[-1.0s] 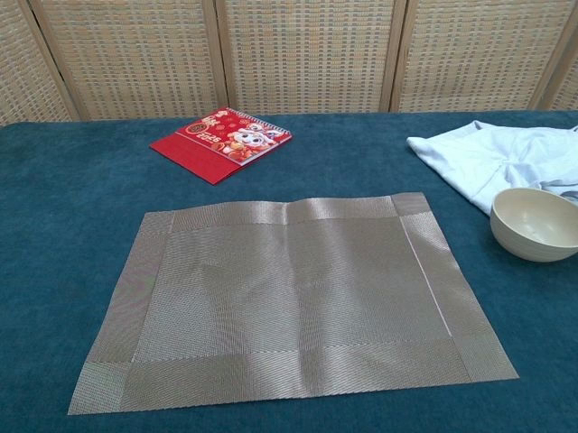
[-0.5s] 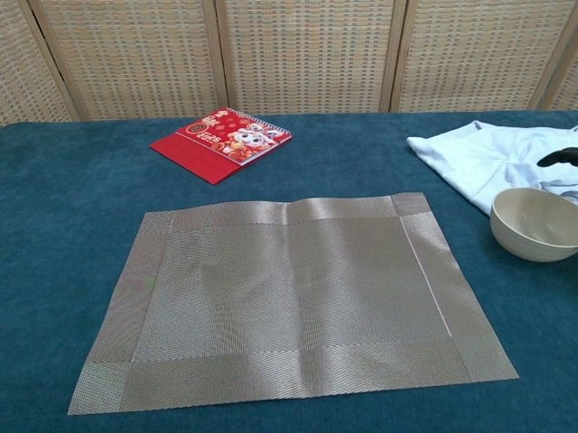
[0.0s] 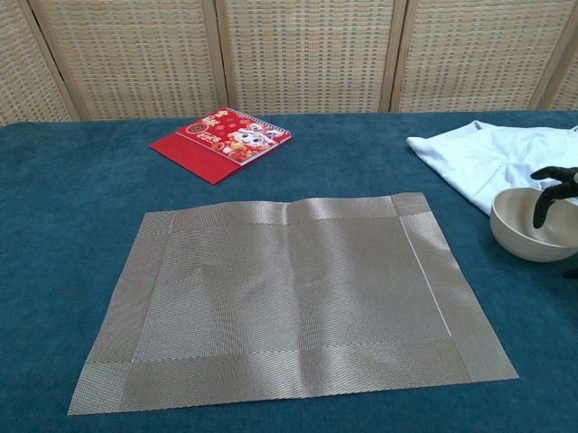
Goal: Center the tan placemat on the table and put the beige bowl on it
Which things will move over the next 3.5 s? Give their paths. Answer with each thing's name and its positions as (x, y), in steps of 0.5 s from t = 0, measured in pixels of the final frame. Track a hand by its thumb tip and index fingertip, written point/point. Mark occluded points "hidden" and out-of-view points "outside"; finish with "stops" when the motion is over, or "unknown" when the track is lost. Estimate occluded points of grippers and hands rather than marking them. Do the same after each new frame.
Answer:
beige bowl: (538, 225) (538, 221) (514, 217) (439, 227) (362, 240) (331, 252) (318, 262) (315, 262)
five-fingered robot hand: (564, 275)/(536, 226) (547, 270)/(543, 240) (515, 260)/(524, 245) (441, 274)/(449, 259) (364, 289)/(370, 273) (343, 303)/(333, 263) (405, 292)/(370, 211) (488, 256)/(450, 164)

